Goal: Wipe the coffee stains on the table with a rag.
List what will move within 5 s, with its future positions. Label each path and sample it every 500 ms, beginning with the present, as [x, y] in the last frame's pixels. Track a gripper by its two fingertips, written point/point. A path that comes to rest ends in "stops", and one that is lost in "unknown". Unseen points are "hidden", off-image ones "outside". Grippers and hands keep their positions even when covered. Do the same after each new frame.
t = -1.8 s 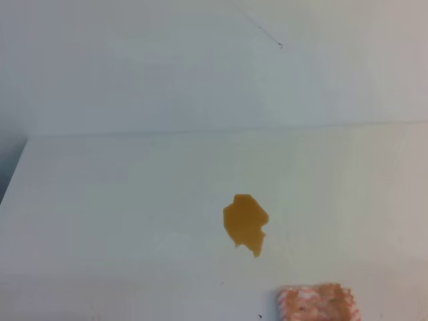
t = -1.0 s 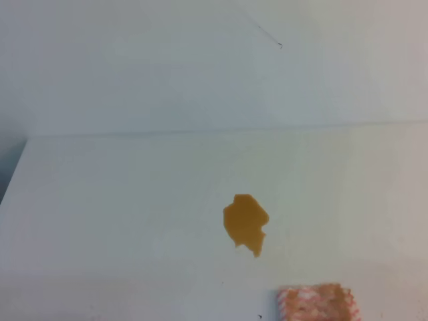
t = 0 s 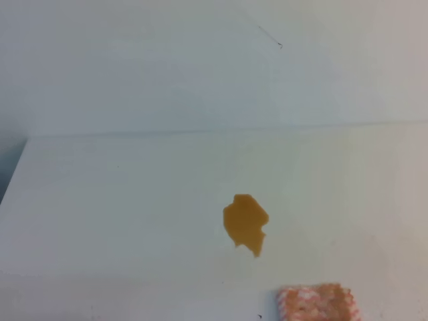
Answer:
stained pink and white rag: [319, 307] [319, 307] [319, 307] [319, 307] [319, 307] [319, 307] [317, 307] [294, 266] [266, 200] [252, 188] [236, 231]
robot's right gripper: outside outside outside outside [389, 279]/[401, 266] outside/[335, 291] outside/[312, 295] [288, 284]/[290, 278] [254, 167]/[257, 163] [242, 181]/[245, 178] [229, 218]/[231, 216]

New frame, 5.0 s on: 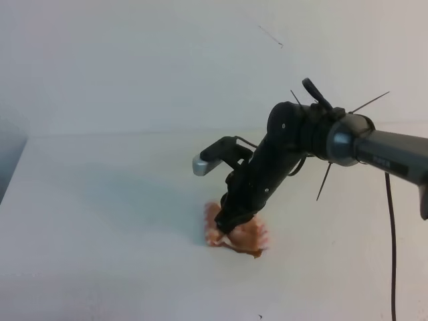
stained pink and white rag: [236, 231] [275, 253] [266, 251] [276, 267] [313, 293] hidden [303, 250] [321, 249] [325, 248] stops
robot's right gripper: [229, 218]/[231, 216] [261, 239]/[262, 237] [257, 250]/[259, 247] [259, 273]/[260, 270] [298, 294]/[301, 290] outside [270, 266]/[273, 263] [308, 231]/[330, 217] [373, 162]/[396, 147] outside outside

